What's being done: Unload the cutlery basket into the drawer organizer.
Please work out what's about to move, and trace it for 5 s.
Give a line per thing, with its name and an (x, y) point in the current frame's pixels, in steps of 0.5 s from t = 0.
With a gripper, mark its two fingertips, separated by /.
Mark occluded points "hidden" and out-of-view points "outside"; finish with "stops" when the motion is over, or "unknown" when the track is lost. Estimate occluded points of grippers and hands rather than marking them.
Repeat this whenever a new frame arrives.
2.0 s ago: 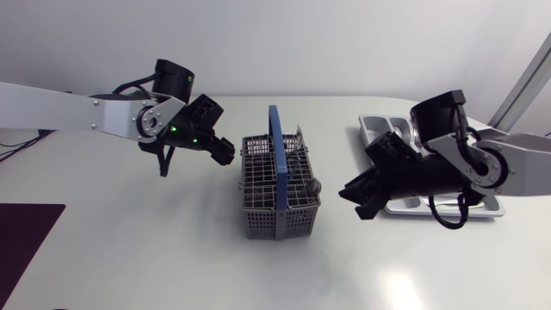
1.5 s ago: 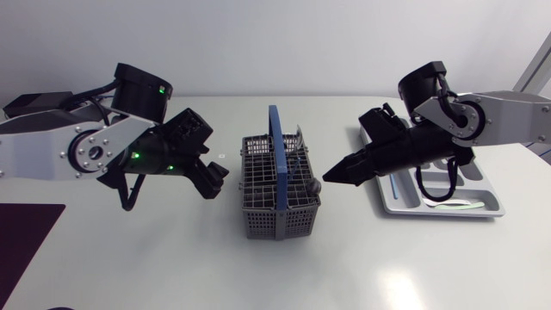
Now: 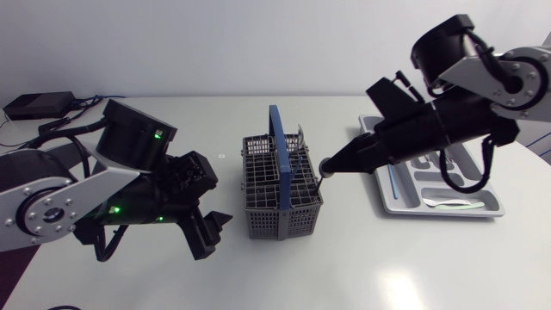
small metal spoon: (321, 177) (384, 177) (447, 176) (446, 191) (445, 203) stops
blue chopstick: (293, 177) (293, 177) (293, 177) (293, 177) (293, 177) (293, 177) (293, 177) (293, 177) (292, 177) (310, 165) (340, 145)
robot's left gripper: (214, 192)/(233, 232) (219, 195)/(237, 236) (219, 196)/(237, 237) (221, 198)/(239, 240) (221, 199)/(238, 241) (222, 204)/(239, 247) (222, 208)/(239, 251) (217, 209)/(234, 251) stops
robot's right gripper: (324, 170)/(324, 170) (390, 138)/(390, 138) (444, 171)/(444, 171) (455, 191)/(455, 191) (429, 202)/(438, 198) (396, 184)/(413, 175) (319, 168)/(334, 155) (294, 178)/(304, 168) (290, 173)/(293, 170) (295, 158)/(295, 158) (329, 145)/(329, 145)

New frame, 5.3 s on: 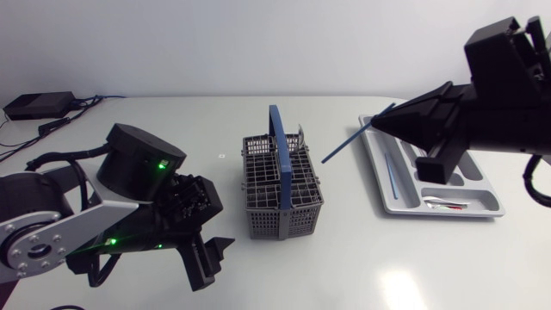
gray cutlery basket with blue handle: (282, 183) (282, 183) (282, 183) (282, 183) (282, 183) (282, 183) (282, 183) (269, 186) (256, 189) stops
blue chopstick: (358, 133) (408, 162) (420, 176) (414, 175) (406, 177) (397, 180) (397, 181) hidden hidden (397, 181) (397, 181)
large metal spoon: (299, 158) (299, 158) (299, 158) (299, 158) (299, 158) (299, 158) (299, 158) (290, 161) (281, 164) stops
robot's left gripper: (217, 211)/(234, 256) (217, 210)/(234, 255) (216, 211)/(232, 256) (216, 212)/(232, 257) (216, 212)/(232, 258) (216, 212)/(232, 258) (218, 214)/(234, 260) (209, 211)/(227, 257) (195, 206)/(214, 247) (192, 199)/(213, 232) (190, 188)/(213, 216)
robot's right gripper: (370, 124)/(370, 124) (431, 156)/(431, 156) (426, 167)/(426, 167) (405, 158)/(405, 158) (399, 147)/(399, 147) (390, 149)/(401, 148) (353, 167)/(376, 158) (309, 212)/(331, 194) (303, 193)/(325, 172) (319, 153)/(341, 142) (300, 141)/(320, 136)

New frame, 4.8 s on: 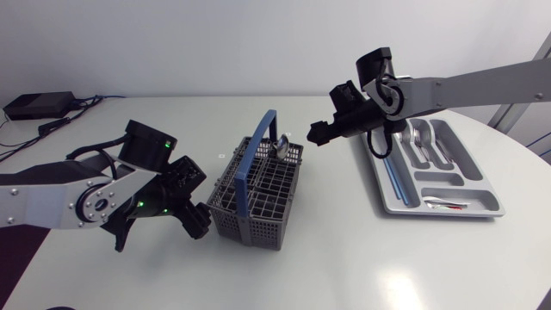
gray cutlery basket with blue handle: (256, 189) (259, 185) (267, 182) (275, 183) (275, 183) (275, 184) (279, 186) (282, 188) (285, 190) (285, 189) (281, 185)
large metal spoon: (281, 164) (286, 161) (290, 164) (291, 171) (291, 171) (292, 172) (296, 173) (299, 175) (303, 177) (303, 177) (297, 174)
robot's left gripper: (190, 191)/(212, 220) (191, 184)/(214, 211) (188, 167)/(212, 190) (181, 155)/(206, 176) (201, 143)/(225, 175) (256, 143)/(276, 174) (279, 147)/(295, 177) (274, 145)/(289, 175) (281, 119)/(300, 162) (291, 154)/(307, 195) (285, 155)/(299, 193)
robot's right gripper: (307, 140)/(328, 133) (299, 143)/(318, 139) (304, 167)/(324, 161) (320, 176)/(342, 166) (334, 173)/(357, 157) (350, 184)/(372, 166) (353, 192)/(374, 173) (354, 193)/(375, 174) (354, 195)/(375, 175) (355, 202)/(375, 181) (355, 202)/(375, 181)

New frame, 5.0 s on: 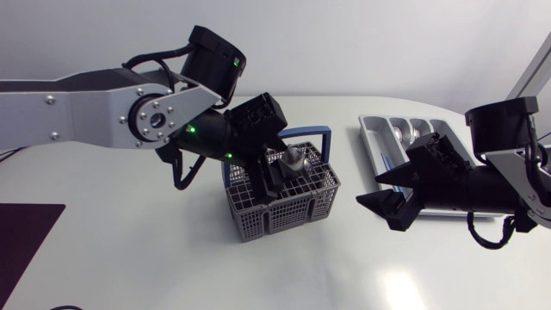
gray cutlery basket with blue handle: (281, 185) (281, 185) (280, 183) (275, 177) (272, 173) (270, 169) stops
large metal spoon: (297, 174) (297, 173) (296, 170) (293, 165) (292, 152) (290, 137) (296, 143) (301, 152) hidden hidden (315, 158)
robot's left gripper: (285, 155)/(299, 193) (294, 166)/(301, 188) (302, 177)/(304, 182) (297, 163)/(299, 167) (295, 141)/(297, 144) (295, 121)/(299, 124) (299, 131)/(303, 135) (315, 143)/(319, 148) (326, 156)/(330, 161) (326, 168)/(330, 173) (324, 156)/(329, 161)
robot's right gripper: (355, 202)/(375, 181) (354, 201)/(375, 181) (354, 203)/(375, 183) (351, 205)/(371, 184) (349, 207)/(368, 185) (349, 206)/(369, 183) (347, 207)/(367, 184) (344, 211)/(363, 188) (342, 211)/(361, 188) (340, 214)/(359, 191) (337, 214)/(356, 191)

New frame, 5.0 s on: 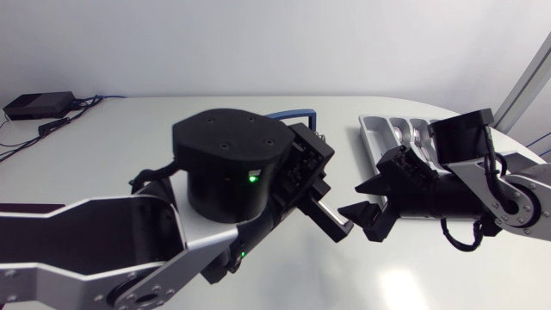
large metal spoon: (315, 158) (320, 155) (320, 155) (320, 155) (315, 114) (311, 149) (321, 180) (326, 187) (328, 192) (335, 194) (347, 185)
robot's left gripper: (324, 156)/(329, 161) (325, 148)/(331, 152) (326, 142)/(333, 146) (326, 147)/(332, 151) (328, 115)/(333, 120) (313, 146)/(316, 149) (329, 177)/(331, 180) (333, 177)/(334, 181) (332, 178)/(334, 181) (317, 148)/(332, 163) (287, 129)/(317, 133)
robot's right gripper: (337, 214)/(356, 191) (333, 214)/(352, 192) (329, 218)/(347, 196) (317, 197)/(336, 176) (335, 181)/(356, 159) (332, 202)/(349, 171) (316, 222)/(326, 189) (316, 215)/(320, 201) (322, 217)/(322, 216) (333, 214)/(333, 214) (360, 204)/(360, 204)

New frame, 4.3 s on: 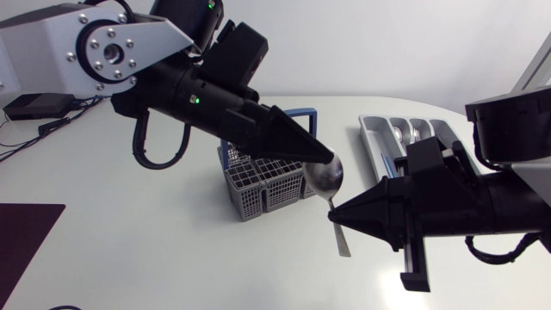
large metal spoon: (330, 197) (342, 188) (354, 179) (357, 175) (355, 173) (352, 171) (353, 172) (361, 174) (355, 170) (363, 192) (359, 218)
robot's left gripper: (324, 161)/(334, 173) (296, 135)/(321, 144) (283, 135)/(317, 132) (286, 153)/(321, 151) (292, 165)/(321, 165) (302, 168)/(324, 166) (306, 168)/(318, 168) (308, 172)/(313, 171) (311, 159)/(316, 159) (314, 172)/(318, 175) (314, 197)/(317, 202)
robot's right gripper: (327, 218)/(327, 218) (354, 207)/(354, 207) (363, 187)/(363, 187) (354, 175)/(354, 175) (354, 172)/(354, 172) (353, 170)/(353, 170) (353, 170)/(353, 170) (351, 173)/(355, 167) (340, 184)/(366, 145) (343, 200)/(366, 159) (339, 229)/(351, 192)

